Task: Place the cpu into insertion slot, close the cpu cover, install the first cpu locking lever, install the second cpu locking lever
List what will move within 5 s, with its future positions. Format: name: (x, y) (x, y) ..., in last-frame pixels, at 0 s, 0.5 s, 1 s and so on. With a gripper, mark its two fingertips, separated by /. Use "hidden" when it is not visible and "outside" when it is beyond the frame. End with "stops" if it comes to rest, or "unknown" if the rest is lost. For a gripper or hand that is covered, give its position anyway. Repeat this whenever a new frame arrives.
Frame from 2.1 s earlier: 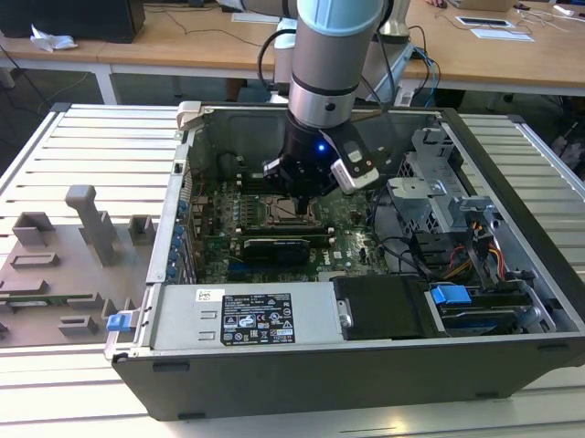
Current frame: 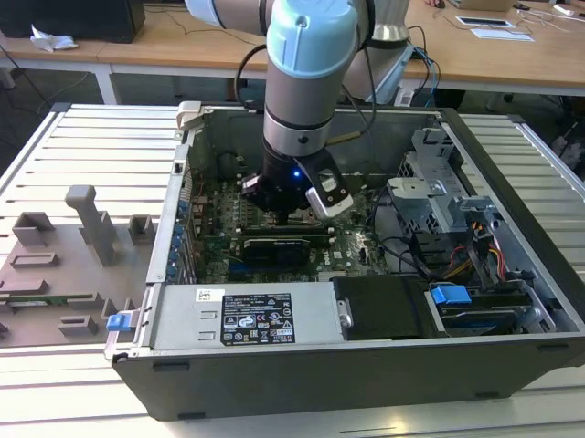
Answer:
gripper: (283, 222)/(282, 222) (278, 225)/(278, 225) (269, 227)/(268, 227) (265, 227)/(264, 227) (264, 225)/(264, 225) (262, 226)/(261, 226) (262, 219)/(261, 219) (271, 215)/(271, 215) (286, 215)/(286, 215) (291, 214)/(291, 214) (291, 208)/(291, 208)

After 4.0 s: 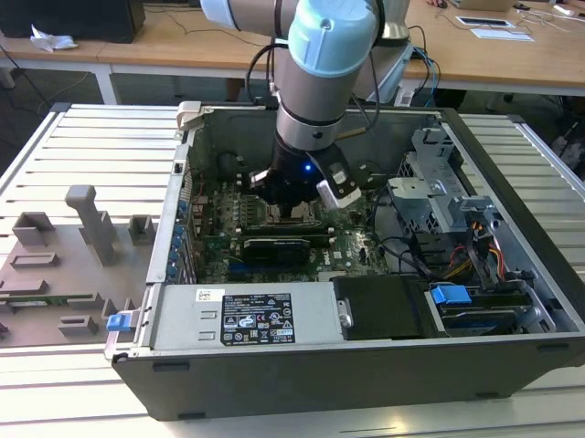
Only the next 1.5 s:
gripper: (286, 215)/(286, 215) (291, 214)/(291, 214) (291, 208)/(291, 208) (293, 195)/(292, 195)

